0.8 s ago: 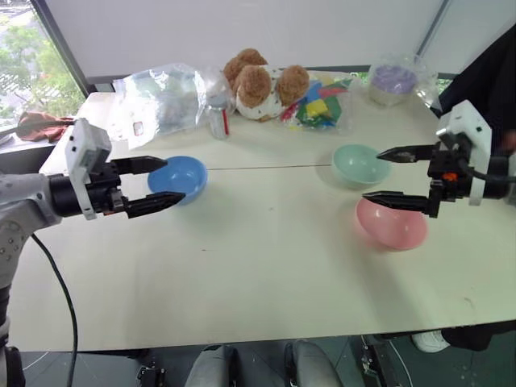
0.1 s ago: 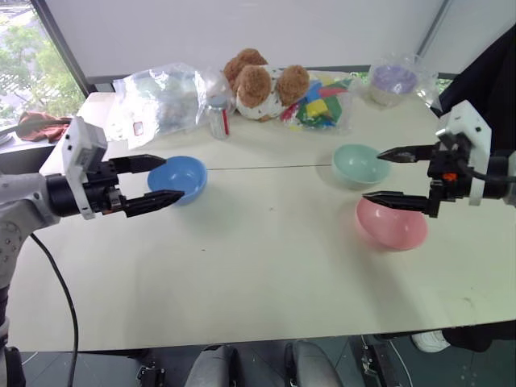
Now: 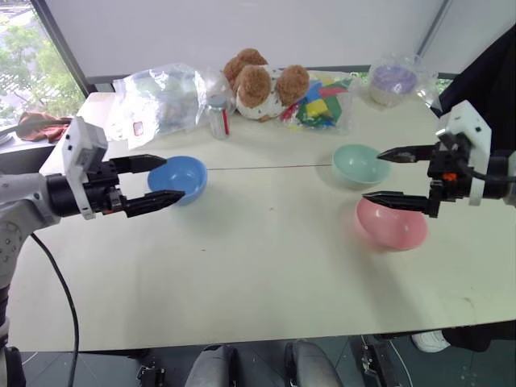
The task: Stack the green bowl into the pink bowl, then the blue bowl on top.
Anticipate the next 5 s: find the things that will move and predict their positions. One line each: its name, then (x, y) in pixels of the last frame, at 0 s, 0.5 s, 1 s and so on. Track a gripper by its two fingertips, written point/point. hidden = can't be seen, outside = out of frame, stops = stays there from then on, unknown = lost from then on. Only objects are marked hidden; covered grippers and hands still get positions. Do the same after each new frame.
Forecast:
pink bowl: (391, 222) (391, 222) (390, 221) (337, 209) (274, 209) (267, 217) stops
green bowl: (360, 166) (360, 166) (360, 166) (360, 166) (360, 166) (360, 166) (347, 173) (314, 190) (280, 208) (269, 214) (271, 214)
left gripper: (185, 193)/(167, 161) (191, 196)/(174, 163) (195, 198)/(179, 165) (196, 193)/(180, 160) (198, 193)/(182, 157) (197, 185)/(181, 149) (194, 178)/(178, 141) (191, 174)/(175, 139) (188, 171)/(171, 137) (181, 184)/(163, 151) (181, 208)/(169, 176)
right gripper: (362, 195)/(376, 156) (363, 232)/(378, 198) (363, 249)/(376, 228) (322, 237)/(329, 229) (277, 248)/(272, 227) (312, 214)/(314, 183) (333, 200)/(342, 172) (308, 219)/(311, 194) (283, 238)/(279, 217) (286, 199)/(288, 166) (316, 169)/(329, 130)

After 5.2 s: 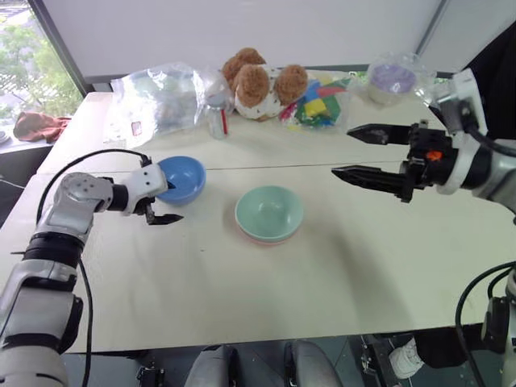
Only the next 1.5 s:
blue bowl: (177, 180) (189, 177) (262, 181) (275, 210)
left gripper: (184, 217)/(176, 187) (200, 199)/(187, 186) (256, 210)/(247, 189) (271, 241)/(292, 205)
right gripper: (331, 170)/(347, 132) (362, 184)/(382, 147) (371, 212)/(389, 174) (373, 212)/(394, 175)

